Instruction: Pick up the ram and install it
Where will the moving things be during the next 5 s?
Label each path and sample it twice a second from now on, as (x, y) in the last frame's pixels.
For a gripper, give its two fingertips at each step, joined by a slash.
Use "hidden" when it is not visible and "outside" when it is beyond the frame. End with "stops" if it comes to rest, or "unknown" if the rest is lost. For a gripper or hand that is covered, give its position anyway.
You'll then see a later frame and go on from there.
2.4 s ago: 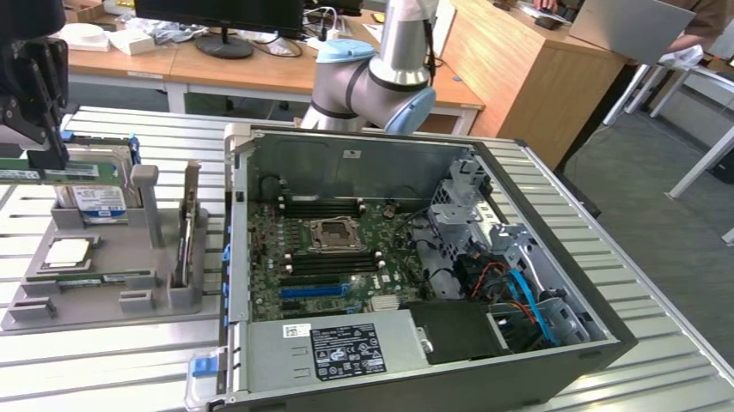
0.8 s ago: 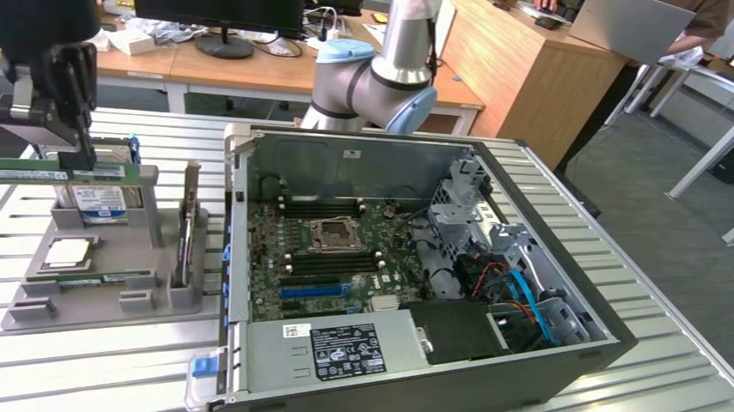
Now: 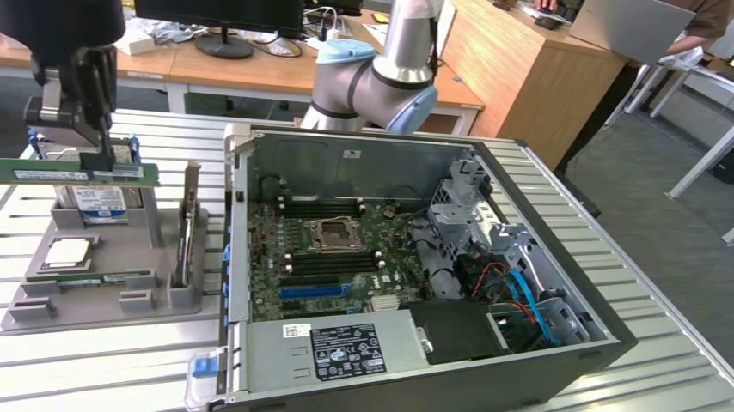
green RAM stick: (77, 173) (88, 173) (99, 173) (110, 174) (122, 174) (135, 174) (147, 175) (160, 175) (173, 176) (186, 176) (199, 176)
black robot gripper: (96, 169)/(100, 165) (109, 170)/(112, 165) (121, 170)/(125, 165) (133, 170)/(137, 166) (146, 171)/(149, 166) (158, 171)/(161, 166) (171, 172)/(173, 167) (183, 172)/(186, 167) (196, 172)/(198, 168) (209, 173)/(211, 168) (223, 173)/(224, 168)

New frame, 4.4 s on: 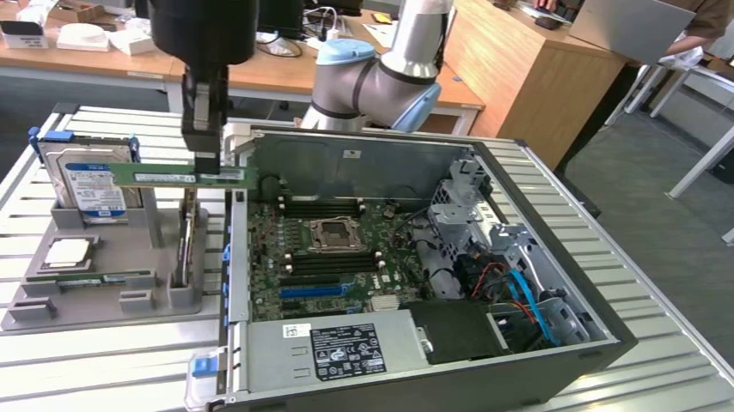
green RAM stick: (183, 176) (197, 176) (209, 177) (221, 177) (233, 177) (244, 177) (256, 177) (267, 178) (278, 178) (288, 179) (298, 179)
black robot gripper: (206, 173)/(209, 168) (220, 173)/(222, 168) (233, 173)/(234, 169) (245, 174)/(247, 169) (257, 174)/(258, 170) (268, 175)/(270, 170) (280, 175)/(281, 170) (291, 175)/(292, 171) (301, 175)/(302, 171) (311, 176)/(312, 171) (322, 176)/(322, 172)

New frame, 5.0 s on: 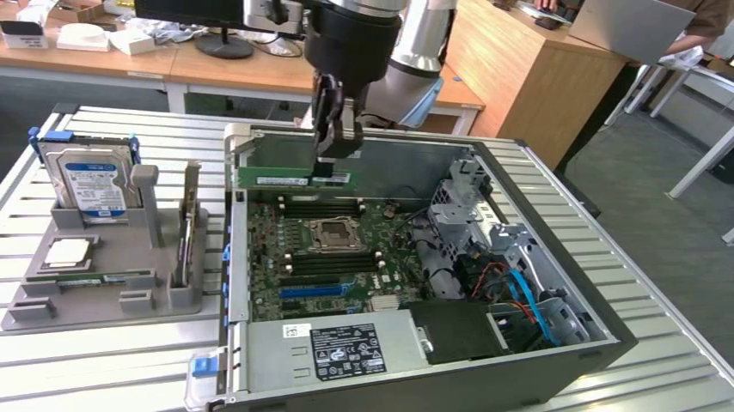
green RAM stick: (298, 179) (308, 179) (317, 180) (326, 180) (334, 180) (342, 180) (351, 181) (358, 181) (364, 181) stops
black robot gripper: (322, 176)/(322, 172) (332, 176)/(332, 172) (342, 176)/(342, 172) (351, 177)/(351, 173) (359, 177)/(358, 173) (367, 177)/(366, 173) (376, 177)/(375, 173) (383, 178)/(382, 173) (389, 179)/(388, 174) stops

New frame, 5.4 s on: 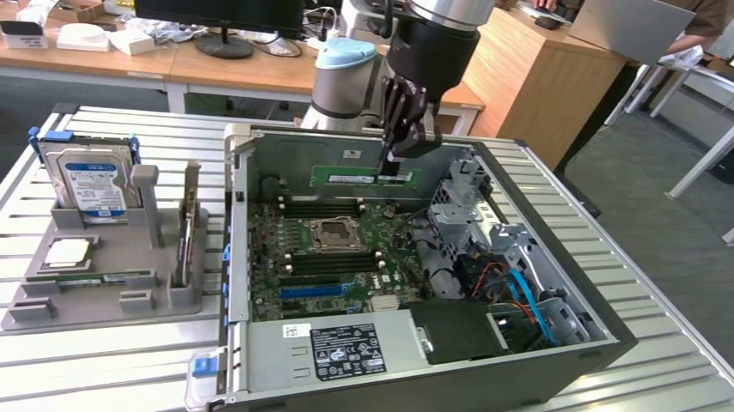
green RAM stick: (364, 177) (361, 173) (360, 169) (359, 166) (358, 163) (357, 160) (357, 157) (357, 157) (356, 158) stops
black robot gripper: (388, 175)/(387, 171) (387, 171)/(385, 166) (384, 167)/(383, 162) (383, 164)/(382, 159) (382, 161)/(381, 156) (381, 158)/(380, 153) (380, 154)/(378, 150) (380, 154)/(378, 150) (379, 156)/(378, 151) stops

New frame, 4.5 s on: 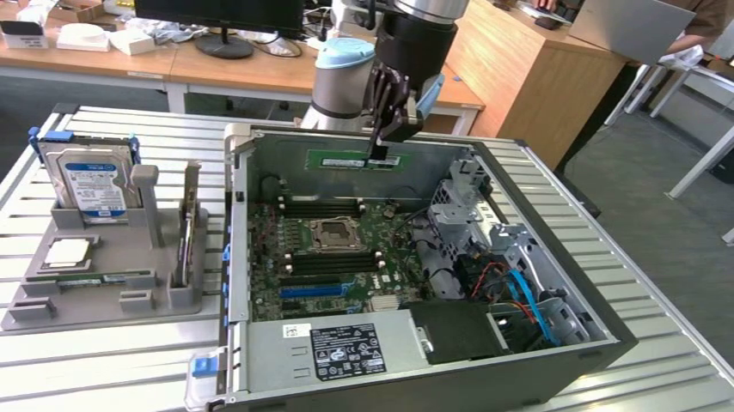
green RAM stick: (356, 160) (355, 163) (354, 165) (353, 168) (352, 170) (351, 172) (351, 175) (350, 177) (350, 179) stops
black robot gripper: (377, 158)/(376, 153) (377, 160)/(376, 156) (376, 163)/(375, 158) (375, 166)/(374, 161) (375, 168)/(374, 163) (374, 170)/(373, 166) (373, 172)/(372, 168) (373, 175)/(372, 170) (372, 177)/(371, 172) stops

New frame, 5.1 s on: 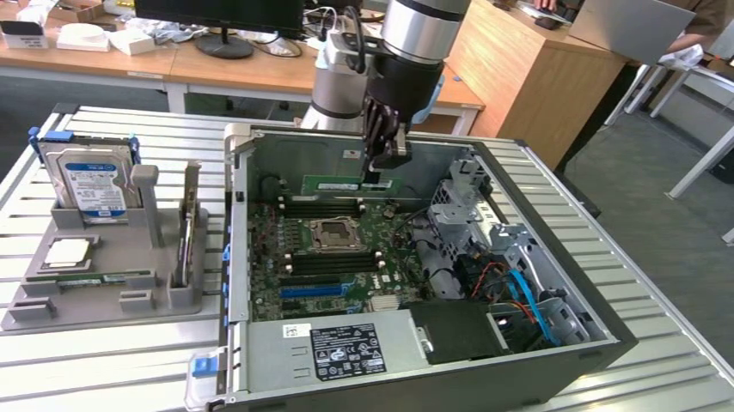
green RAM stick: (349, 184) (348, 187) (347, 190) (347, 193) (347, 196) (347, 199) (346, 202) (346, 204) stops
black robot gripper: (370, 182)/(369, 177) (370, 186)/(369, 181) (369, 189)/(368, 184) (368, 192)/(367, 187) (367, 194)/(366, 190) (366, 197)/(365, 192) (366, 200)/(365, 195) (365, 202)/(364, 197) stops

